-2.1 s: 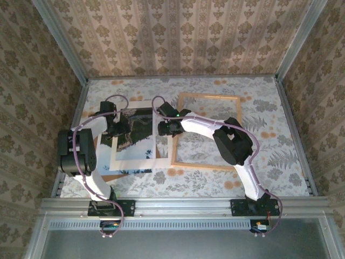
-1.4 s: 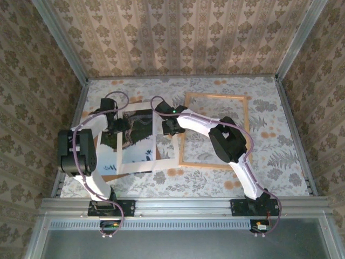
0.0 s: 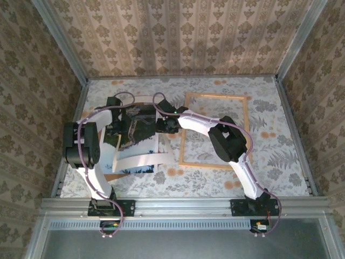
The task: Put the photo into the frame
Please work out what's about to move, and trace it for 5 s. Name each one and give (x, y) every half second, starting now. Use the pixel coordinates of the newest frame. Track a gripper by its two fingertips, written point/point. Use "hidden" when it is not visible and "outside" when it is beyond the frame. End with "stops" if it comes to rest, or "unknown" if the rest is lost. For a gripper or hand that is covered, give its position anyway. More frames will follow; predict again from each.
white mat border: (143, 131) (143, 128) (147, 124) (149, 127) (151, 126) (151, 127) (155, 127) (180, 123) (210, 116) (216, 122) (219, 126)
robot's left gripper: (119, 134)/(122, 133) (117, 134)/(118, 134) (119, 127)/(120, 127) (122, 125)/(122, 125) (123, 124)/(123, 124) (123, 124)/(124, 124) (122, 123)/(128, 124) (129, 111)/(141, 110) (134, 109)/(145, 108) (135, 111)/(146, 110) (136, 112)/(147, 112)
robot's right gripper: (159, 130)/(165, 131) (163, 129)/(171, 130) (172, 119)/(182, 122) (172, 115)/(180, 118) (178, 120)/(183, 123) (176, 119)/(178, 121) (178, 118)/(178, 118) (201, 105)/(201, 105) (234, 111)/(234, 111) (246, 116)/(246, 116) (244, 120)/(244, 120)

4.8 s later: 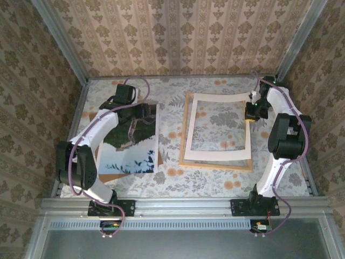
robot's left gripper: (136, 112)/(147, 111) (136, 113)/(148, 113) (138, 114)/(149, 114) (139, 115)/(151, 115) (140, 115)/(151, 115) (140, 116)/(151, 116) (142, 117)/(153, 117) (161, 116)/(171, 117) (168, 112)/(178, 114) (177, 115)/(185, 117) (177, 115)/(187, 117)
robot's right gripper: (247, 120)/(247, 120) (244, 120)/(244, 120) (244, 120)/(244, 120) (242, 117)/(242, 117) (241, 122)/(241, 122) (240, 122)/(240, 122) (241, 122)/(241, 122) (241, 123)/(241, 123) (243, 123)/(243, 123) (242, 122)/(242, 122) (240, 122)/(240, 122)

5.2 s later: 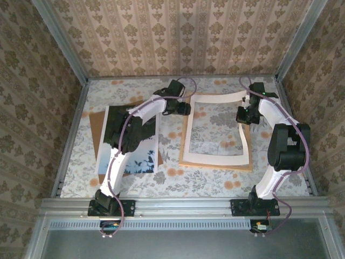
robot's left gripper: (178, 111)/(187, 112) (180, 103)/(188, 104) (177, 100)/(186, 101) (179, 102)/(188, 103) (180, 103)/(188, 104) (180, 104)/(186, 105) (175, 105)/(183, 105) (171, 97)/(181, 97) (166, 94)/(177, 94) (161, 100)/(172, 100) (140, 107)/(152, 105)
robot's right gripper: (239, 122)/(239, 122) (239, 122)/(239, 122) (239, 122)/(239, 122) (238, 122)/(238, 122) (238, 122)/(238, 122) (237, 122)/(237, 122) (233, 123)/(233, 123) (234, 123)/(234, 123) (233, 124)/(237, 125) (234, 122)/(244, 124) (204, 115)/(217, 113)

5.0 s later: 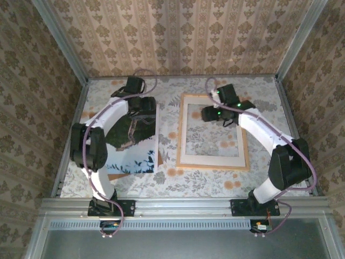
landscape photo print: (129, 139) (129, 139) (129, 139) (129, 139) (129, 138) (129, 138) (129, 138) (138, 131) (155, 119) (176, 108) (180, 105)
robot's left gripper: (140, 106)/(153, 105) (101, 132)/(114, 124) (100, 133)/(112, 125) (102, 135)/(114, 127) (102, 134)/(113, 126) (102, 134)/(113, 126) (102, 134)/(113, 126) (101, 132)/(112, 124) (134, 109)/(150, 112) (170, 124)/(184, 142) (174, 123)/(181, 133)
robot's right gripper: (206, 115)/(218, 113) (147, 134)/(158, 132) (151, 136)/(161, 137) (151, 133)/(159, 136) (149, 131)/(155, 134) (153, 132)/(156, 134) (154, 132)/(155, 133) (155, 130)/(155, 130) (178, 106)/(178, 106) (188, 98)/(188, 98) (189, 95)/(189, 95)

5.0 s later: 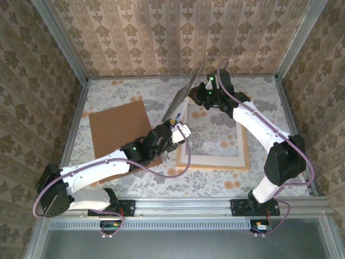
landscape photo print: (180, 105) (181, 104) (199, 98) (218, 92) (204, 124) (202, 122) (202, 120) (204, 119) (207, 123) (209, 129) (211, 129)
robot's left gripper: (174, 123)/(181, 133) (177, 123)/(178, 124) (176, 101)/(177, 101) (182, 94)/(182, 94) (173, 125)/(174, 125) (171, 126)/(171, 125) (172, 121)/(172, 121) (173, 124)/(173, 124) (173, 138)/(174, 130) (150, 137)/(157, 128) (146, 132)/(155, 125)
robot's right gripper: (189, 95)/(189, 95) (190, 94)/(190, 94) (206, 77)/(213, 86) (245, 65)/(261, 75) (229, 96)/(244, 107) (219, 131)/(232, 143) (217, 136)/(225, 151) (220, 135)/(222, 141) (226, 136)/(226, 136) (235, 138)/(235, 138) (235, 141)/(235, 141)

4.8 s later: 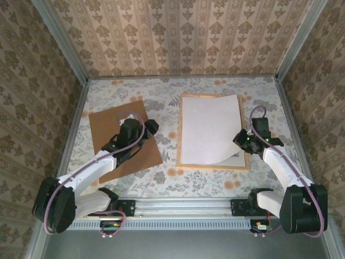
robot's left gripper: (147, 131)/(155, 124) (146, 130)/(156, 123) (146, 130)/(156, 123) (146, 131)/(156, 124) (146, 130)/(155, 124) (144, 130)/(154, 123) (143, 128)/(153, 122) (142, 128)/(152, 121) (141, 127)/(151, 121) (142, 125)/(153, 120) (141, 124)/(152, 119)
robot's right gripper: (236, 140)/(236, 140) (235, 141)/(235, 141) (234, 141)/(234, 141) (233, 140)/(237, 143) (234, 136)/(241, 141) (235, 135)/(241, 140) (239, 138)/(242, 140) (241, 139)/(244, 141) (243, 140)/(251, 145) (235, 156)/(243, 160) (234, 157)/(243, 161)

